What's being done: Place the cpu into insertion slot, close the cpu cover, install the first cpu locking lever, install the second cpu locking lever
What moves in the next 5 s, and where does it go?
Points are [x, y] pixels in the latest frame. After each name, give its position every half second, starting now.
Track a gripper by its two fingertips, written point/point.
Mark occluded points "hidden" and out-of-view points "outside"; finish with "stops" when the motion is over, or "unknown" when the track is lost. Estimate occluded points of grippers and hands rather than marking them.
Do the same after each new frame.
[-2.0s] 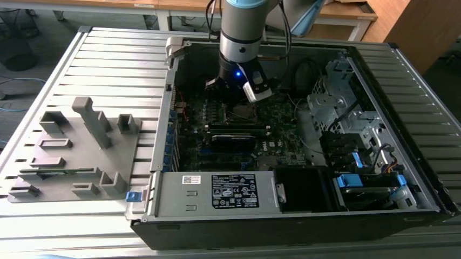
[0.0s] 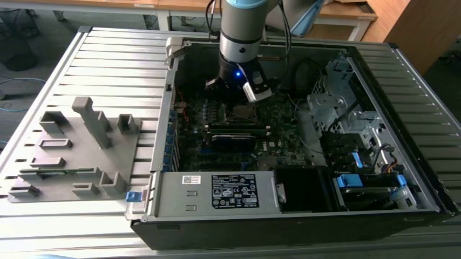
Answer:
gripper: [232, 112]/[231, 112] [232, 110]/[231, 110] [232, 108]/[232, 108] [232, 107]/[232, 107] [233, 107]/[233, 107] [238, 107]/[238, 107] [242, 107]/[242, 107] stops

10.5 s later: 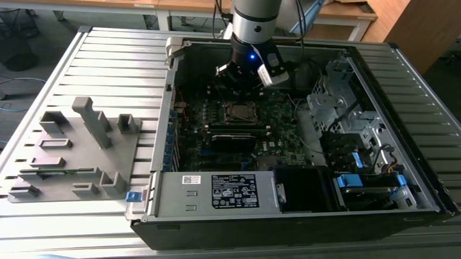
gripper: [243, 101]/[242, 101] [237, 101]/[237, 101] [235, 101]/[235, 101] [235, 101]/[234, 101] [235, 101]/[234, 101] [233, 101]/[233, 101] [228, 101]/[228, 101] [228, 100]/[228, 100] [228, 98]/[228, 98] stops

